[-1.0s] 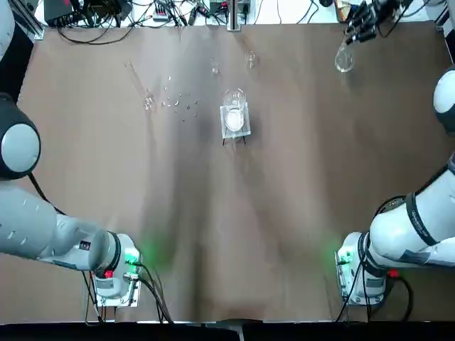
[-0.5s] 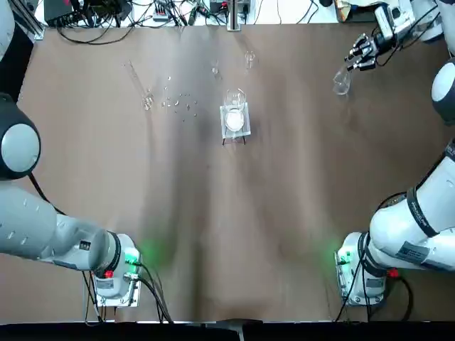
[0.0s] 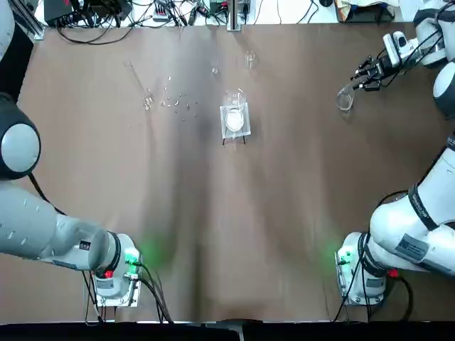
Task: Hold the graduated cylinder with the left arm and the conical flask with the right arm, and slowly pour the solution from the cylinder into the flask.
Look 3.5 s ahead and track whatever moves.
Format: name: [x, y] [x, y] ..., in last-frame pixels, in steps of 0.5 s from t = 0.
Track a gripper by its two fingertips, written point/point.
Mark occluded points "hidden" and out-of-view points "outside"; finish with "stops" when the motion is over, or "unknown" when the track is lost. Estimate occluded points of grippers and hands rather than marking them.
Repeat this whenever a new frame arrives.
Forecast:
right black gripper: [351, 79]/[354, 88] [356, 75]/[359, 88] [360, 72]/[365, 88] [366, 67]/[371, 86] [379, 57]/[386, 70] [379, 44]/[382, 49] [369, 30]/[371, 33] [374, 21]/[377, 25]

